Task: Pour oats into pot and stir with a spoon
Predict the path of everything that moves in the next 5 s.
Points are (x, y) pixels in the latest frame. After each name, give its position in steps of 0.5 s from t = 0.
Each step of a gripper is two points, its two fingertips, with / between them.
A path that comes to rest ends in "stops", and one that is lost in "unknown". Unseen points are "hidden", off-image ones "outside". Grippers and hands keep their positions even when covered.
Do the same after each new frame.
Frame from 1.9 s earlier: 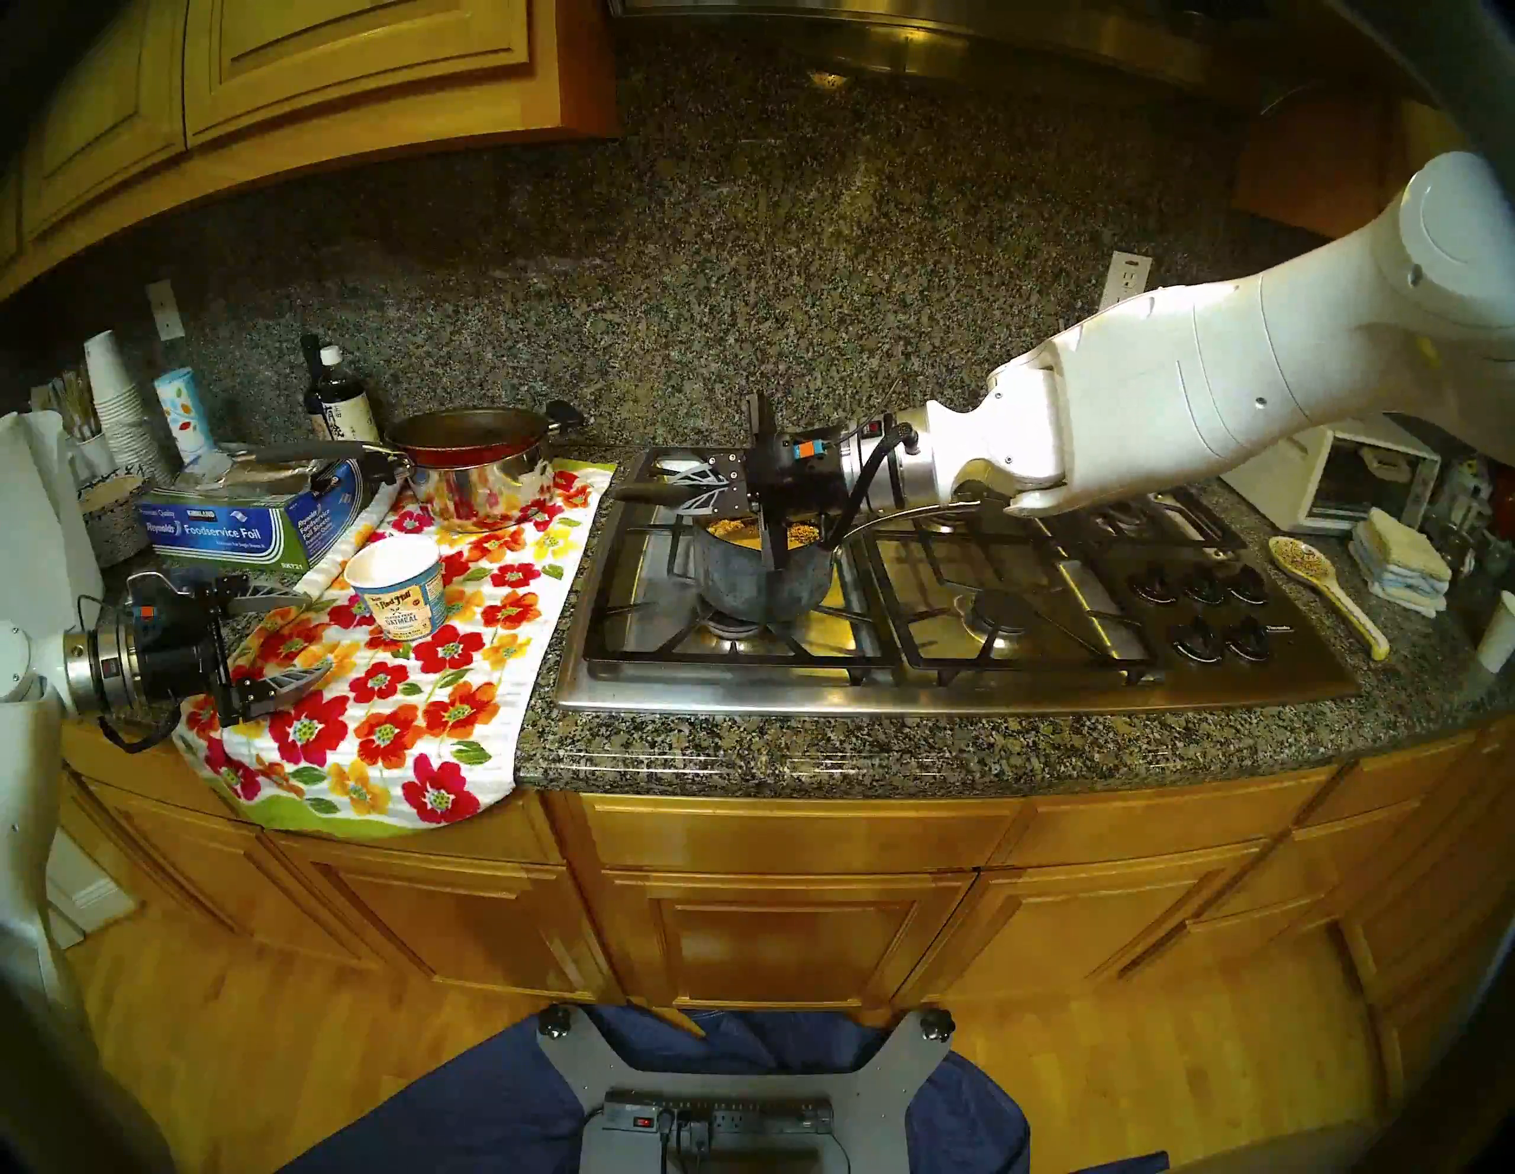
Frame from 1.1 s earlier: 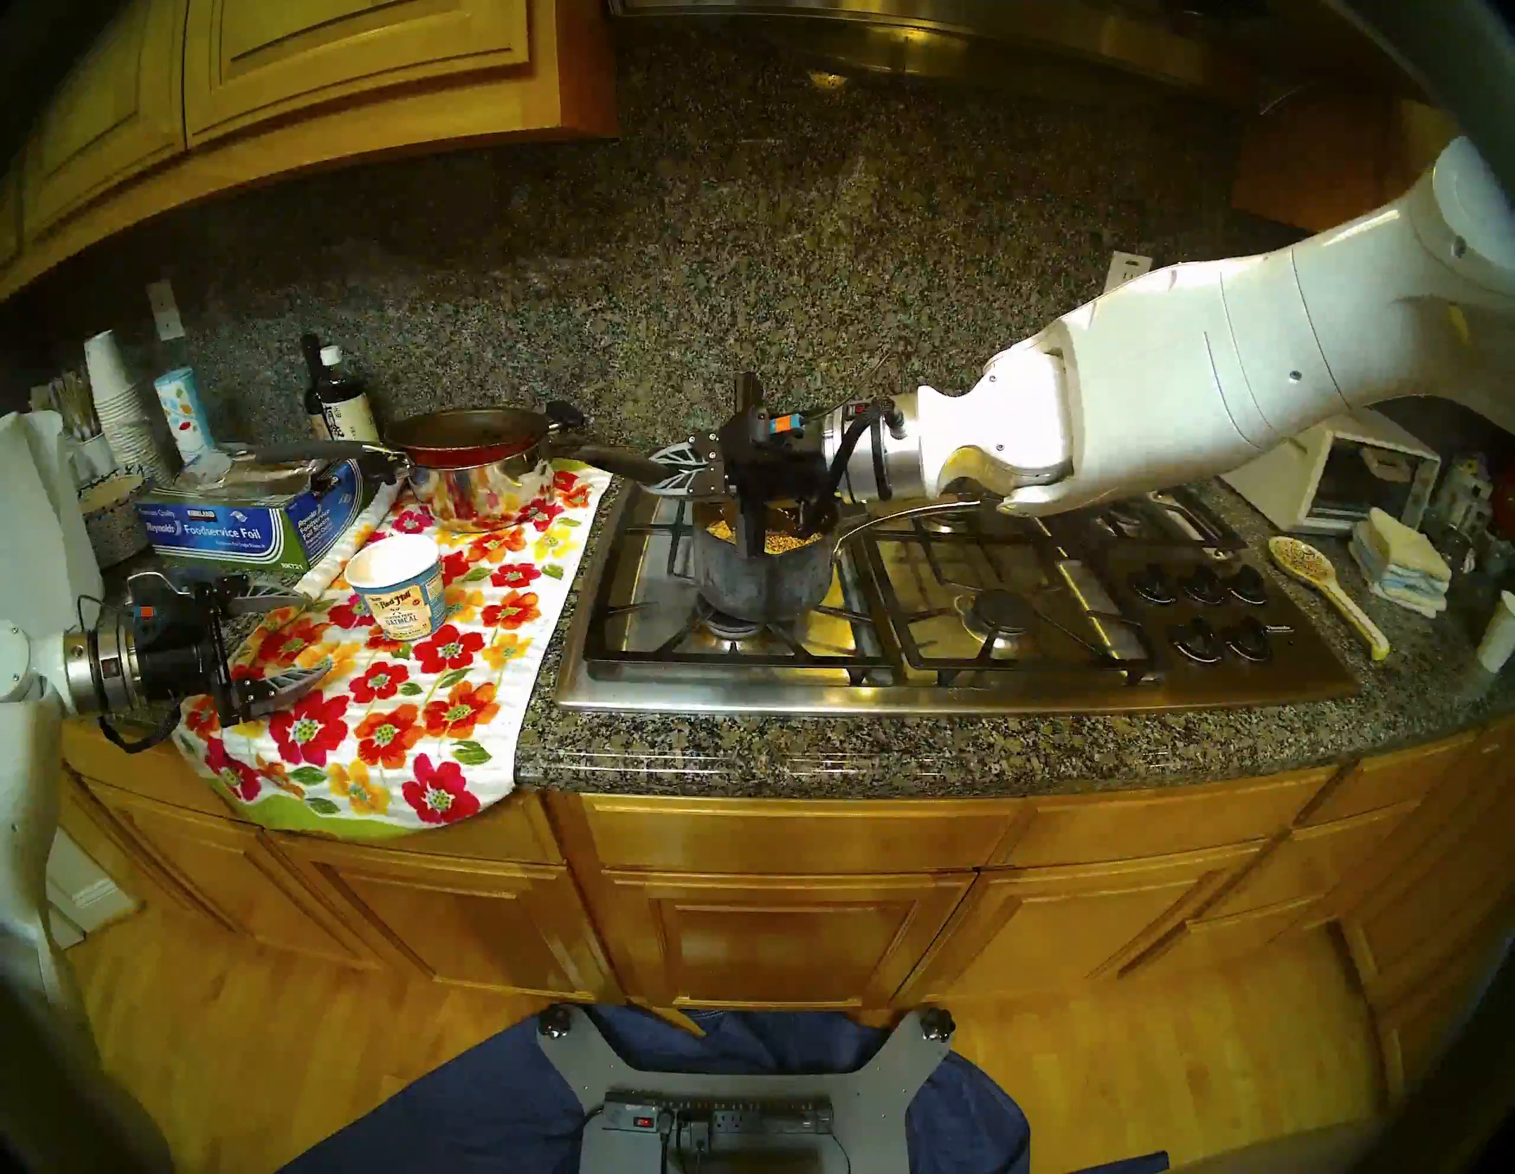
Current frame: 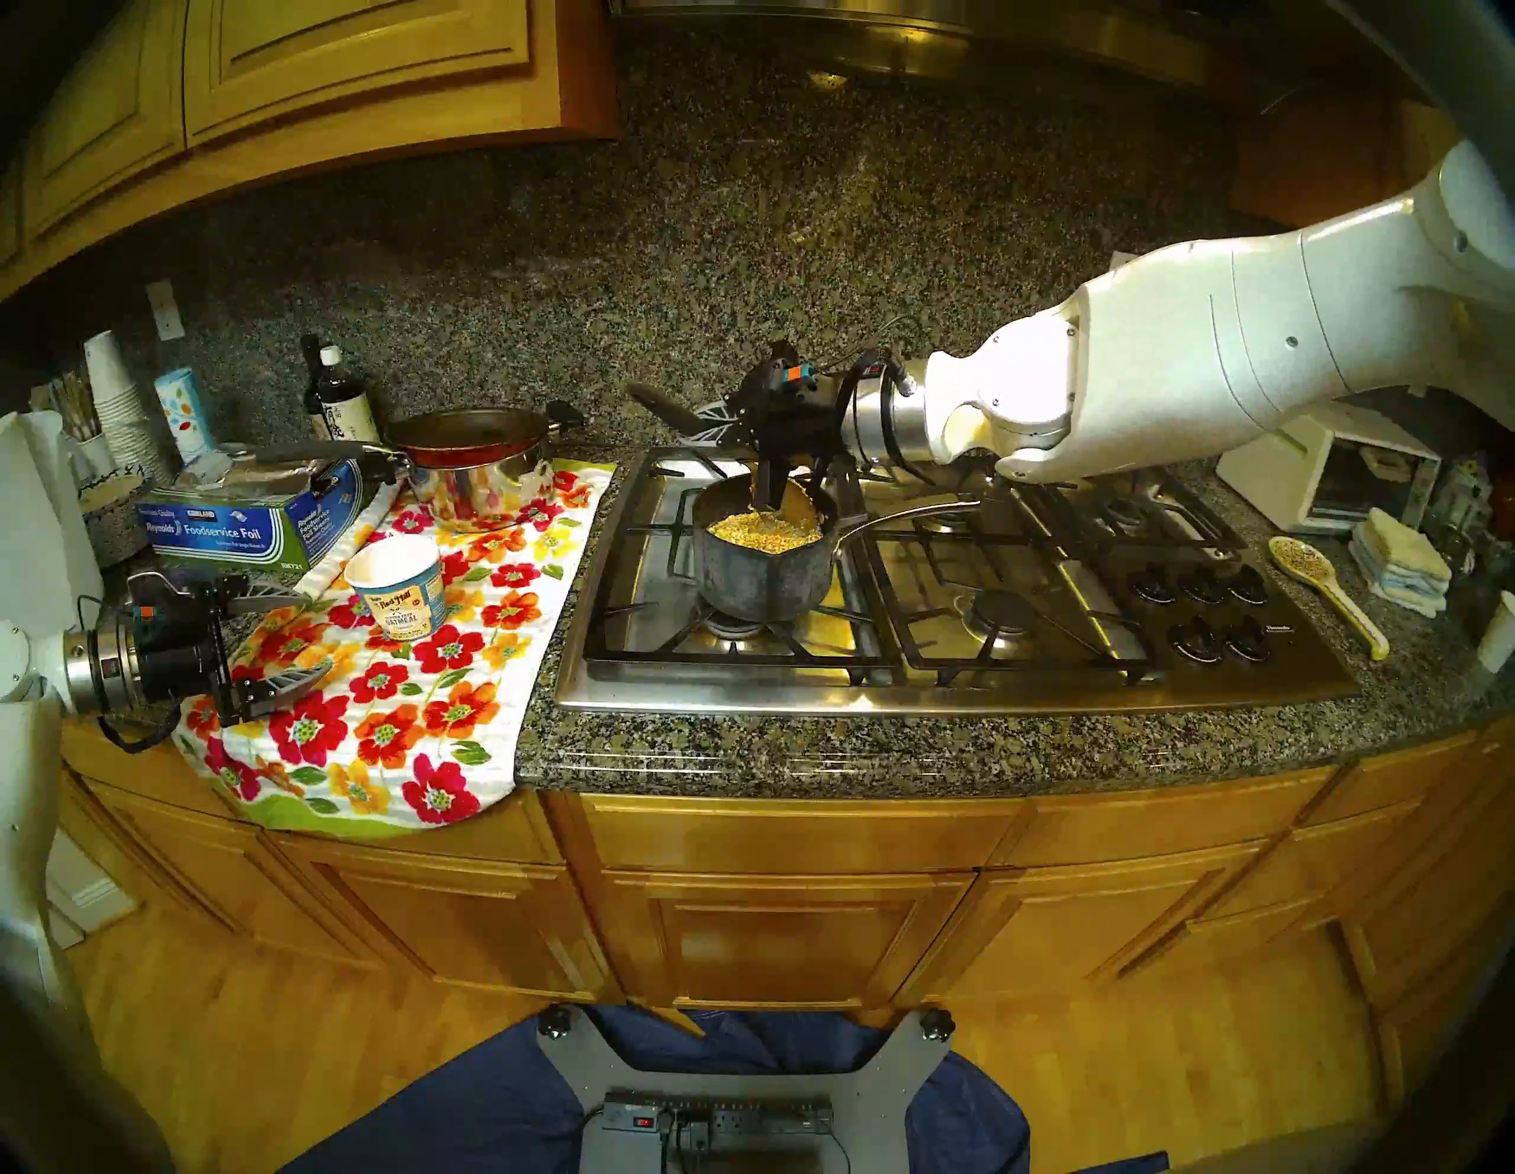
metal serving spoon with dark handle: (727, 457) (722, 454) (713, 450) (709, 444) (715, 420) (717, 407) (701, 412) (689, 419) (677, 450) (674, 475) (686, 471)
robot's right gripper: (716, 430)/(715, 432) (706, 429)/(706, 431) (696, 422)/(695, 424) (693, 418)/(692, 420) (703, 380)/(703, 382) (704, 369)/(704, 371) (689, 371)/(689, 372) (681, 382)/(680, 384) (668, 417)/(667, 418) (666, 459)/(665, 460) (687, 456)/(687, 458)

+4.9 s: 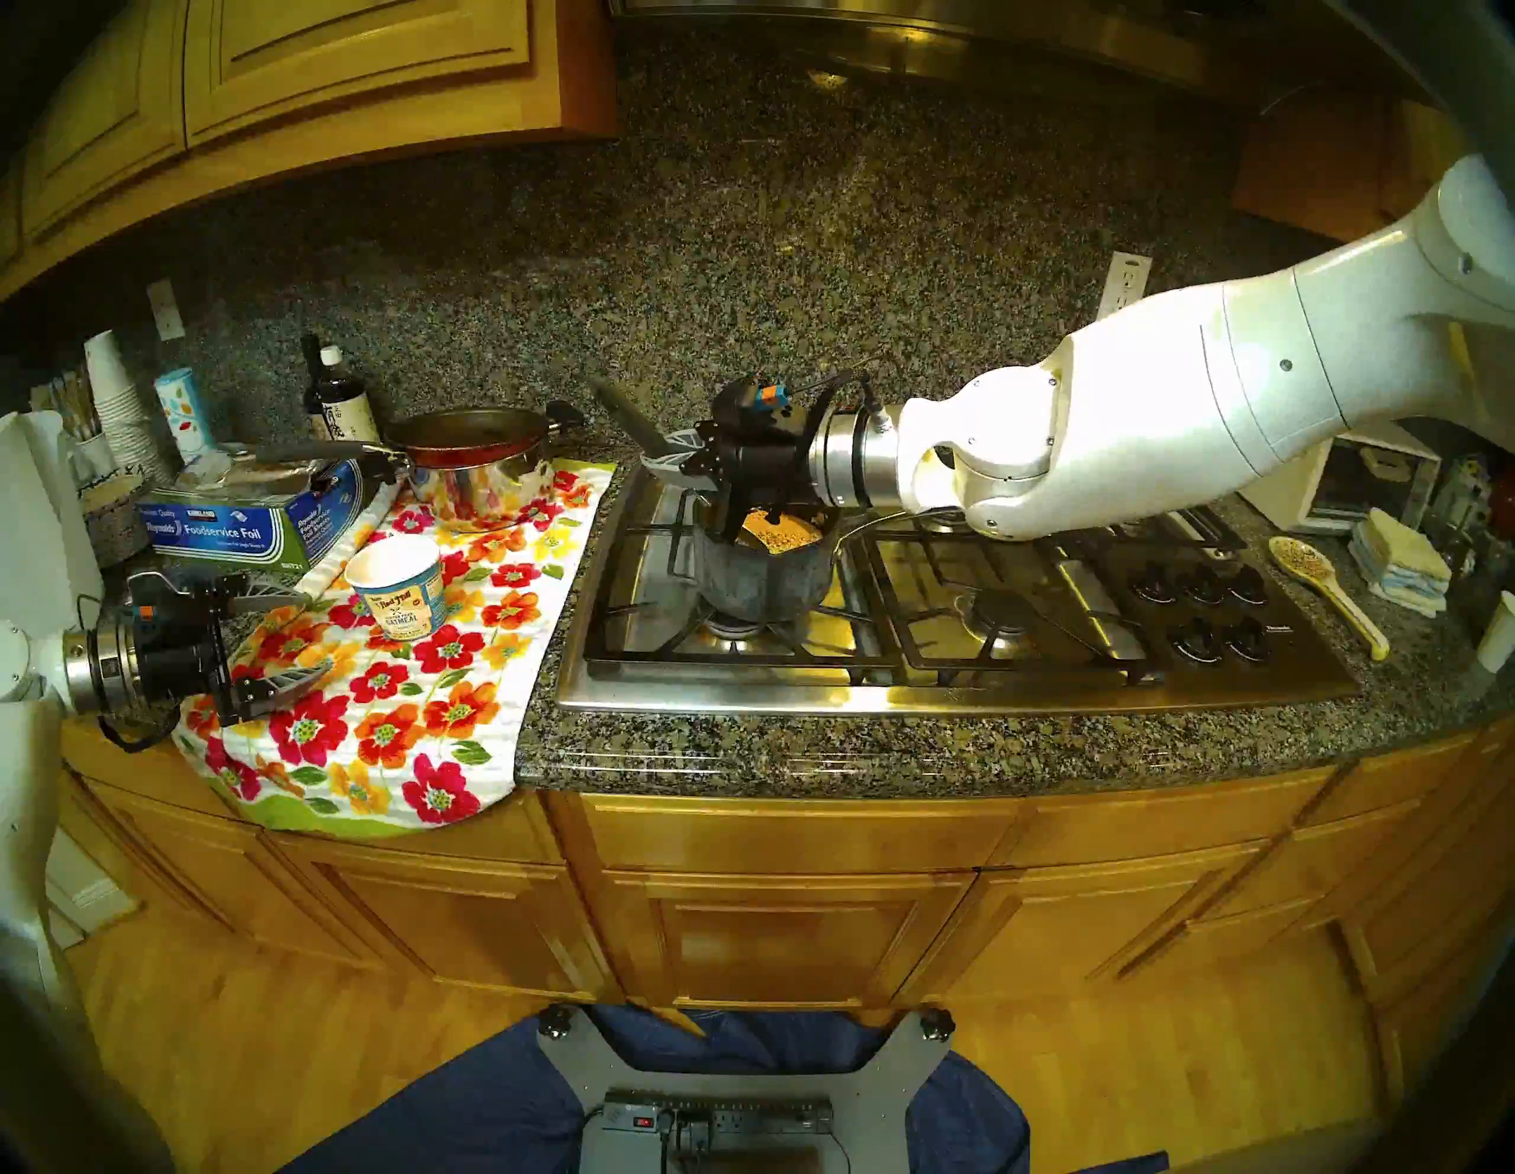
dark saucepan with oats: (772, 549) (772, 549) (772, 549) (772, 549) (772, 549) (774, 547) (776, 544) (810, 542) stops
metal serving spoon with dark handle: (682, 473) (701, 461) (713, 461) (724, 461) (736, 461) (750, 461) (760, 461) (779, 466) stops
robot's right gripper: (682, 460)/(681, 462) (703, 449)/(702, 451) (705, 447)/(705, 449) (721, 442)/(721, 444) (736, 440)/(735, 442) (754, 441)/(753, 443) (767, 443)/(767, 445) (786, 446)/(786, 448) (803, 442)/(796, 484) (805, 445)/(799, 494) (814, 430)/(809, 478)

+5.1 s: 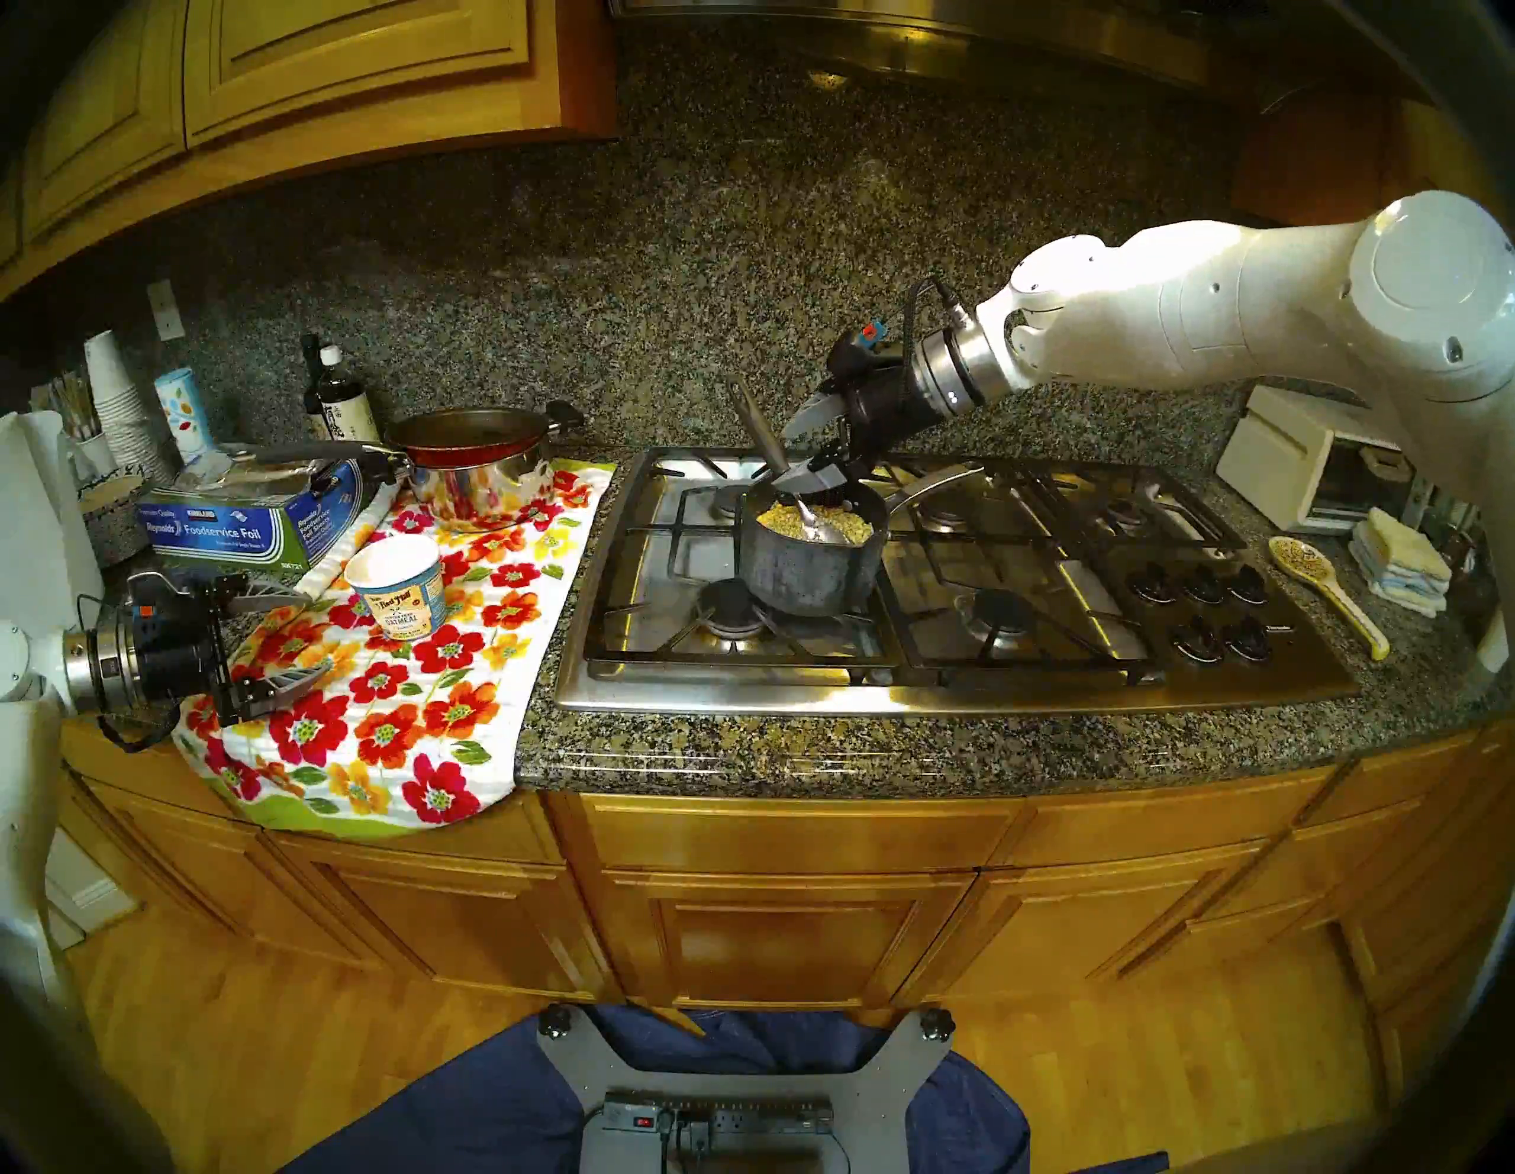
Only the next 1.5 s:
robot's right gripper: (815, 422)/(809, 470) (818, 372)/(809, 417) (811, 326)/(798, 368) (812, 252)/(791, 293)

